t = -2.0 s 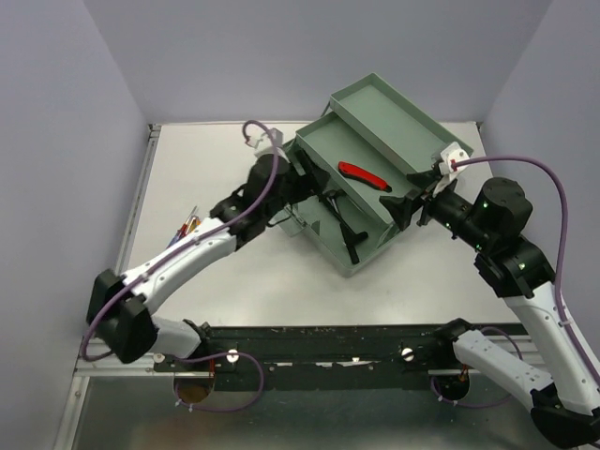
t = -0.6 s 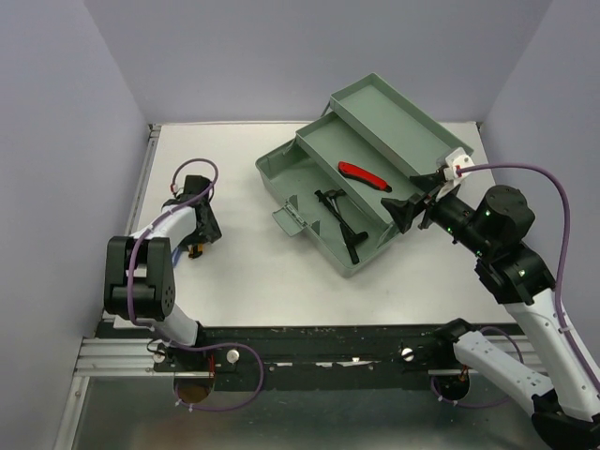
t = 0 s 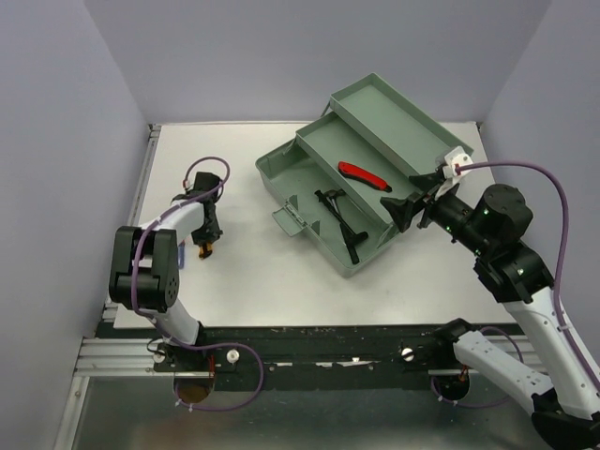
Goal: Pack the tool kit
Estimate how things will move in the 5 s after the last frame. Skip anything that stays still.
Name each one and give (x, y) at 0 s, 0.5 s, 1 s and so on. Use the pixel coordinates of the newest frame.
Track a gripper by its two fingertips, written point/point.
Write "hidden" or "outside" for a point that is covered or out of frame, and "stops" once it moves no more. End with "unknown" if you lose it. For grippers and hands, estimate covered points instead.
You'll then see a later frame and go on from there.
yellow utility knife: (206, 239) (259, 228) (302, 220) (323, 207) hidden hidden (358, 156) stops
blue and red screwdriver: (180, 244) (180, 244) (180, 244) (180, 244) hidden hidden (180, 244) (180, 244) (180, 244) (183, 243) (200, 237)
robot's left gripper: (205, 243)/(210, 241) (250, 229)/(257, 229) (306, 234)/(311, 235) (316, 232)/(322, 233) (260, 204)/(290, 211) (187, 218)/(218, 214) (183, 229)/(215, 225) (168, 238)/(198, 233) (170, 251)/(189, 247) (182, 250)/(189, 249) (202, 248)/(207, 248)
robot's right gripper: (383, 197)/(410, 177) (366, 193)/(387, 187) (312, 216)/(332, 210) (314, 213)/(314, 213) (350, 150)/(351, 149) (350, 133)/(352, 132) (349, 141)/(363, 128) (349, 140)/(372, 127) (353, 162)/(375, 149) (358, 164)/(380, 151) (357, 166)/(379, 154)

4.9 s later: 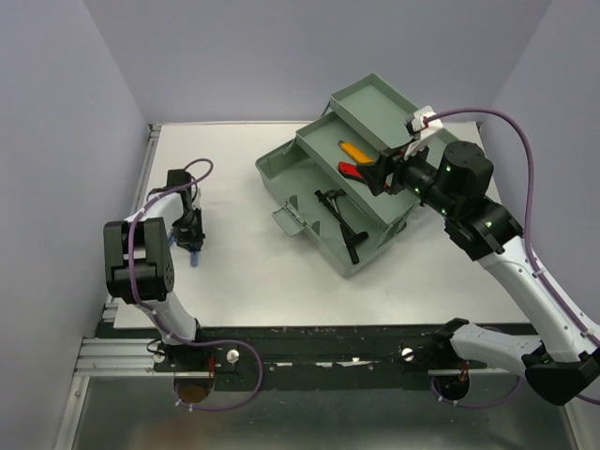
blue and red screwdriver: (195, 242) (220, 220) (272, 221) (307, 224) (322, 211) hidden hidden (410, 140) (415, 134) (418, 128) (418, 128)
robot's left gripper: (195, 249)/(199, 248) (222, 227)/(227, 227) (277, 232)/(281, 234) (310, 234)/(313, 236) (305, 223)/(325, 237) (214, 199)/(245, 202) (197, 210)/(229, 214) (194, 216)/(226, 219) (157, 227)/(187, 224) (155, 235)/(178, 233) (165, 240)/(171, 239)
robot's right gripper: (357, 165)/(380, 152) (350, 181)/(372, 171) (319, 193)/(335, 190) (300, 207)/(313, 203) (313, 196)/(313, 196) (417, 97)/(417, 97) (402, 121)/(402, 121) (399, 131)/(416, 116) (381, 163)/(400, 156) (375, 191)/(391, 183) (378, 192)/(394, 184)

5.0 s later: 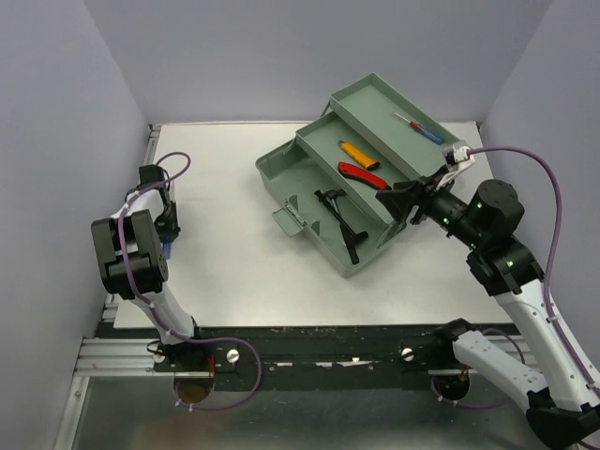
blue and red screwdriver: (171, 232) (199, 223) (252, 204) (305, 200) (318, 201) (329, 192) (384, 150) (418, 136) (417, 141) (417, 137) (420, 136)
robot's left gripper: (165, 240)/(171, 239) (196, 231)/(201, 231) (272, 203)/(276, 204) (311, 209)/(314, 211) (317, 215)/(320, 217) (311, 211)/(324, 223) (259, 184)/(285, 196) (249, 190)/(276, 197) (250, 192)/(276, 199) (254, 194)/(280, 197) (265, 183)/(291, 181)
robot's right gripper: (378, 192)/(394, 184) (377, 194)/(393, 186) (342, 206)/(355, 201) (317, 202)/(331, 199) (315, 190)/(326, 189) (320, 189)/(320, 189) (414, 105)/(414, 105) (418, 129)/(418, 129) (403, 140)/(413, 132) (402, 129)/(427, 115) (430, 118)/(459, 108)

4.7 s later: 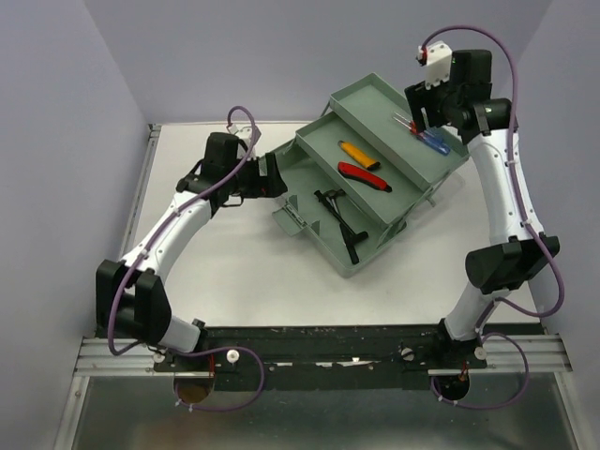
green toolbox with clear lid: (362, 174) (362, 174) (362, 174) (362, 174) (361, 174) (359, 175) (354, 177) (347, 178) (333, 177) (317, 176) (308, 174)
yellow utility knife: (358, 156) (358, 156) (358, 156) (358, 156) (358, 156) (357, 156) (351, 159) (341, 162) hidden hidden hidden
blue and red screwdriver: (421, 129) (421, 129) (421, 129) (421, 129) (420, 129) (418, 131) (409, 137) (392, 143) (371, 149) (350, 154) (339, 156)
blue and red screwdriver: (420, 136) (420, 136) (420, 136) (420, 136) (420, 136) (418, 138) (409, 144) (390, 151) (370, 156) (349, 162) (338, 164)
red utility knife: (364, 176) (364, 176) (364, 176) (364, 176) (363, 176) (361, 177) (353, 180) (343, 184) (325, 185) (305, 185) (295, 185)
black claw hammer: (343, 226) (343, 226) (343, 226) (343, 226) (343, 226) (340, 227) (335, 229) (334, 230) (317, 227) (297, 223) (289, 221)
robot's left gripper: (260, 188)/(286, 188) (265, 189)/(287, 187) (267, 191)/(282, 188) (271, 190)/(281, 188) (273, 189)/(281, 188) (272, 188)/(280, 187) (271, 187)/(277, 186) (270, 186)/(276, 185) (256, 177)/(274, 174) (248, 161)/(269, 158) (259, 160)/(280, 158)
robot's right gripper: (416, 118)/(444, 105) (435, 121)/(460, 113) (429, 129)/(446, 124) (432, 125)/(446, 121) (432, 126)/(436, 125) (430, 129)/(430, 129) (422, 132)/(422, 132) (403, 140)/(403, 140) (379, 150)/(379, 150) (363, 154)/(363, 154) (352, 155)/(352, 155)

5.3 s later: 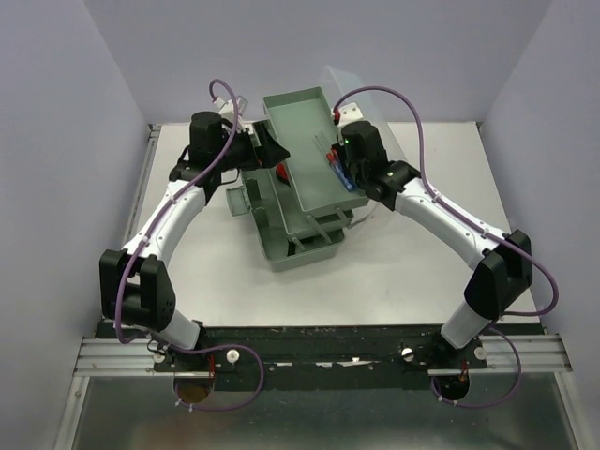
green toolbox with clear lid: (305, 173) (303, 173) (298, 173) (296, 177) (290, 176) (277, 174) (258, 178) (228, 179) (228, 188) (228, 188) (256, 184)
blue and red screwdriver: (335, 157) (328, 163) (289, 172) (280, 174) (273, 174) (258, 178) (237, 188) (208, 189) (210, 190) (210, 190) (240, 185)
blue and red screwdriver: (334, 164) (326, 167) (282, 179) (270, 181) (263, 181) (250, 186) (232, 196) (203, 197) (203, 198) (204, 198) (234, 192)
robot's left gripper: (266, 154)/(288, 153) (273, 157)/(284, 156) (270, 155)/(279, 154) (269, 151)/(276, 151) (266, 151)/(271, 150) (246, 158)/(253, 158) (198, 172)/(226, 171) (153, 174)/(184, 169) (145, 178)/(175, 167) (180, 169)/(204, 159) (214, 168)/(228, 165)
robot's right gripper: (348, 157)/(348, 157) (338, 161)/(342, 159) (311, 180)/(333, 166) (298, 178)/(323, 163) (299, 168)/(326, 152) (331, 156)/(366, 142) (332, 169)/(366, 157) (325, 172)/(357, 161) (304, 185)/(333, 174) (276, 186)/(301, 174) (271, 190)/(296, 179)

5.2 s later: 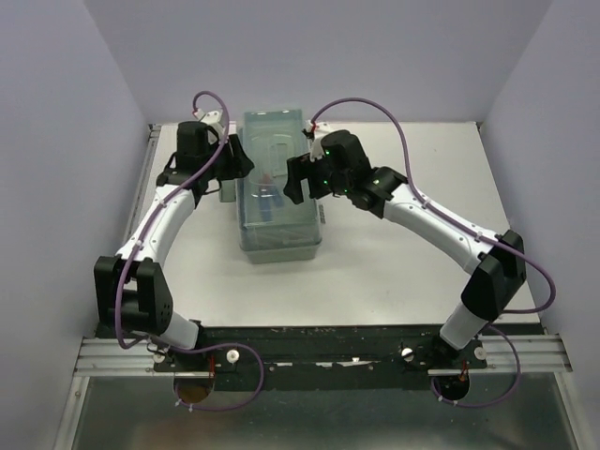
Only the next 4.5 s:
green toolbox with clear lid: (277, 187) (327, 213) (331, 215) (335, 217) (336, 217) (336, 217) (336, 217) (337, 217) (339, 216) (342, 216)
blue and red screwdriver: (273, 185) (331, 215) (334, 219) (337, 222) (337, 223) (337, 222) (337, 222) (338, 222) (340, 221) (343, 219)
blue and red screwdriver: (264, 193) (318, 222) (323, 227) (327, 232) (328, 233) (328, 232) (329, 232) (331, 231) (334, 230) (337, 229)
robot's left gripper: (239, 167)/(254, 166) (295, 192)/(309, 193) (293, 225)/(319, 226) (251, 215)/(277, 211) (232, 249)/(255, 237) (262, 241)/(280, 230) (269, 242)/(288, 232) (266, 232)/(285, 223) (271, 232)/(289, 223) (283, 223)/(298, 218)
robot's right gripper: (286, 189)/(313, 178) (347, 190)/(380, 183) (356, 203)/(386, 201) (349, 191)/(372, 188) (346, 188)/(368, 184) (346, 187)/(368, 183) (346, 187)/(368, 183) (346, 187)/(368, 183) (348, 185)/(370, 181) (349, 183)/(371, 179)

